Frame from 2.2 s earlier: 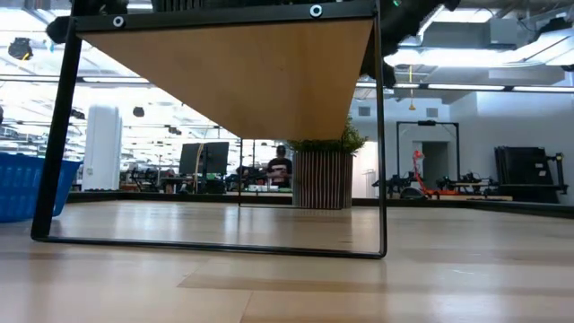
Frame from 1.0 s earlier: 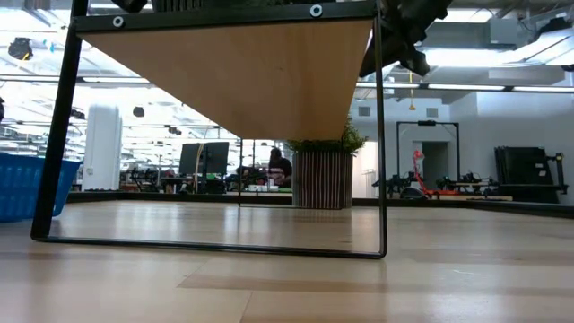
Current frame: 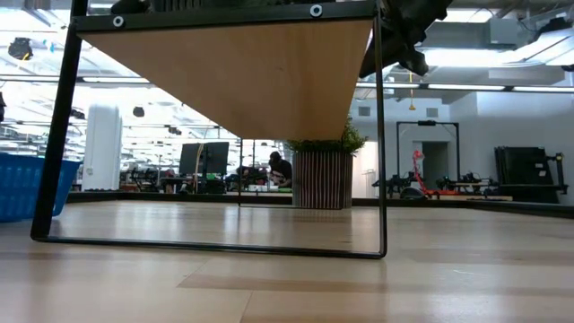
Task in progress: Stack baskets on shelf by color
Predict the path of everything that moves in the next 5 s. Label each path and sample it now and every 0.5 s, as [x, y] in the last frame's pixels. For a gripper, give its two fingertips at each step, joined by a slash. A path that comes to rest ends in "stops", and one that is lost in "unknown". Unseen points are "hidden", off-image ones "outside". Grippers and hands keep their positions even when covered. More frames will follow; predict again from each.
blue plastic basket: [18, 187] [18, 187] [18, 187] [18, 187] [18, 187] [18, 187] [18, 187] [31, 187] [33, 165] [50, 109] [72, 45]
black plastic basket: [247, 4] [247, 4] [247, 4] [247, 4] [251, 4] [263, 4] [272, 4] stops
robot's left gripper: [215, 42]/[216, 42] [212, 48]/[221, 42] [220, 42]/[230, 33] [118, 52]/[126, 49] [60, 79]/[57, 68] [52, 139]/[24, 134] [51, 170]/[19, 172] [36, 176]/[34, 176] [29, 146]/[29, 146] [43, 73]/[43, 73] [86, 39]/[86, 39]
robot's right gripper: [362, 75]/[362, 75] [363, 76]/[363, 76] [364, 77]/[365, 78] [364, 77]/[365, 78] [364, 77]/[365, 78] [364, 78]/[365, 78] [365, 78]/[365, 78] [365, 78]/[366, 78] [417, 72]/[417, 73] [384, 71]/[384, 72] [368, 60]/[368, 61]

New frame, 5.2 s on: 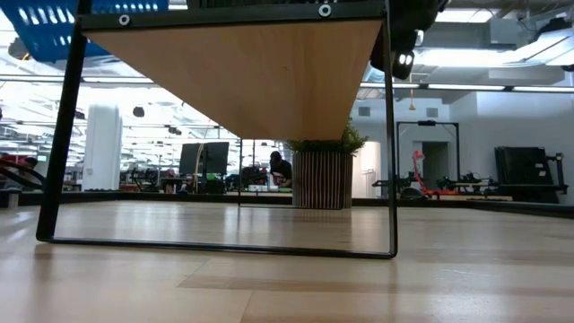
blue plastic basket: [81, 20] [107, 13] [132, 7] [148, 3] hidden hidden hidden hidden hidden hidden hidden
robot's left gripper: [93, 35]/[93, 35] [114, 17]/[114, 17] [129, 4]/[129, 4] outside [233, 6]/[233, 6] [265, 43]/[265, 43] [267, 50]/[267, 50] [269, 50]/[268, 49] [278, 43]/[276, 43] outside outside
robot's right gripper: [364, 64]/[364, 65] [396, 40]/[396, 41] [363, 30]/[363, 31] [373, 12]/[373, 13] [379, 32]/[379, 33] [380, 46]/[380, 47] [380, 52]/[380, 53] [380, 52]/[380, 53] [377, 53]/[377, 54] outside/[364, 0] outside

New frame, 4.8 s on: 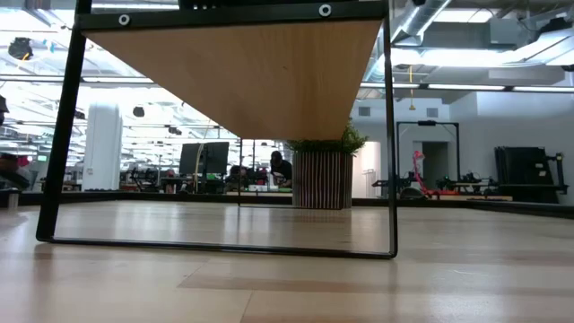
robot's left gripper: outside outside outside [165, 35]/[161, 22] [155, 63]/[151, 51] [162, 77]/[158, 64] [162, 75]/[158, 63] [162, 85]/[158, 74] stops
robot's right gripper: outside outside [458, 6]/[457, 9] [452, 38]/[451, 41] [451, 54]/[449, 57] [449, 63]/[447, 66] [447, 81]/[446, 84] [448, 88]/[447, 91] stops

